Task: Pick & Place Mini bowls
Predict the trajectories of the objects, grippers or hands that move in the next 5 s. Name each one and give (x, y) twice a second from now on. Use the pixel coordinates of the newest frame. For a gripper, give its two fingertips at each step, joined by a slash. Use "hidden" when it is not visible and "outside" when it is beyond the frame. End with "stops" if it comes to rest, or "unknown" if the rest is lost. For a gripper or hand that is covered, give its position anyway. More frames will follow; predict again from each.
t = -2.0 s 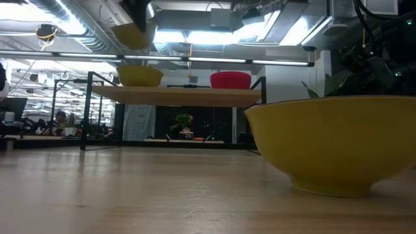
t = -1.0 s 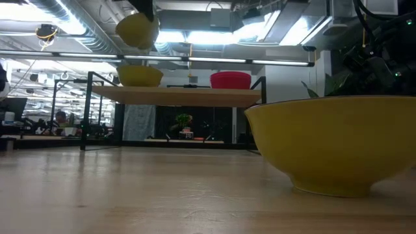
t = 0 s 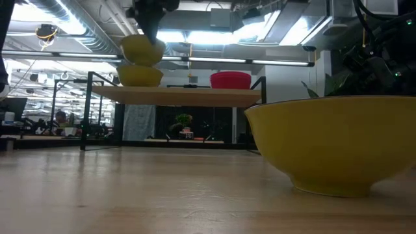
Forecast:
yellow bowl: (142, 50) (144, 48) (145, 48) (143, 50) (141, 53) (140, 57) (138, 64) (140, 64) (141, 61) stops
robot's left gripper: (153, 45)/(153, 45) (153, 41)/(153, 41) (149, 47)/(149, 47) (149, 47)/(149, 47) (149, 51)/(149, 51) (148, 54)/(148, 54) (146, 64)/(146, 64) (149, 61)/(149, 62) (149, 60)/(150, 60) (149, 47)/(150, 47) (148, 59)/(148, 59)

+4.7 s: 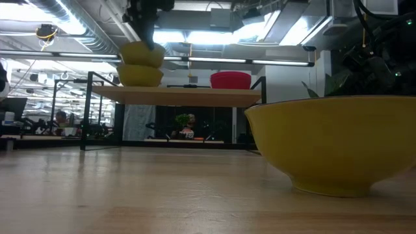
yellow bowl: (142, 56) (140, 62) (140, 66) (140, 71) stops
robot's left gripper: (150, 50)/(151, 50) (148, 61)/(148, 61) (147, 61)/(148, 61) (146, 61)/(149, 61) (162, 25)/(165, 22) outside outside outside (247, 10)/(232, 13) (261, 75)/(240, 89) (274, 113)/(252, 132)

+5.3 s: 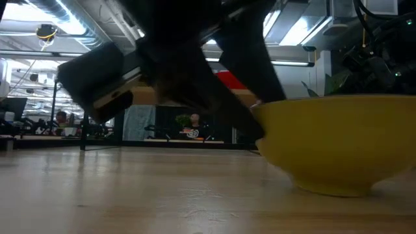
yellow bowl: (339, 142) (338, 138) (324, 131) (296, 93) (260, 39) (230, 18) (219, 10) (202, 4) (177, 1) (152, 14) (134, 38)
robot's left gripper: (283, 111)/(262, 132) (279, 120)/(277, 122) (278, 119)/(278, 119) (259, 76)/(259, 76) (234, 18)/(234, 18) outside outside outside outside outside (138, 28)/(138, 28)

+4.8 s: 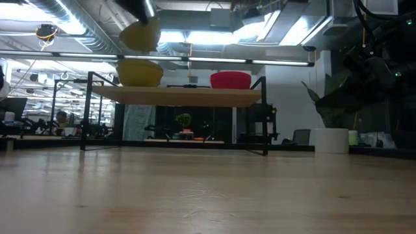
yellow bowl: (140, 35) (124, 43) (137, 35) (142, 34) (140, 36) (138, 37) (136, 39) (140, 51) (139, 54) (140, 58) (143, 64)
robot's left gripper: (146, 23)/(146, 23) (131, 31)/(131, 31) (144, 22)/(144, 22) (148, 20)/(148, 20) (143, 22)/(143, 22) (142, 25)/(142, 25) (141, 28)/(141, 28) (143, 42)/(143, 42) (142, 48)/(142, 48) (144, 51)/(144, 51) (147, 60)/(147, 60)

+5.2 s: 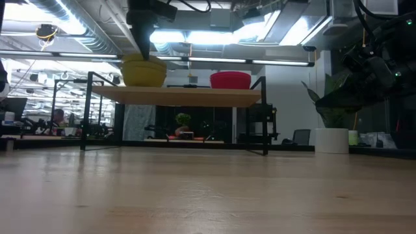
robot's left gripper: (147, 60)/(147, 60) (146, 60)/(146, 60) (147, 60)/(147, 60) (153, 43)/(154, 43) outside outside (123, 55)/(120, 51) (116, 67)/(114, 64) stops

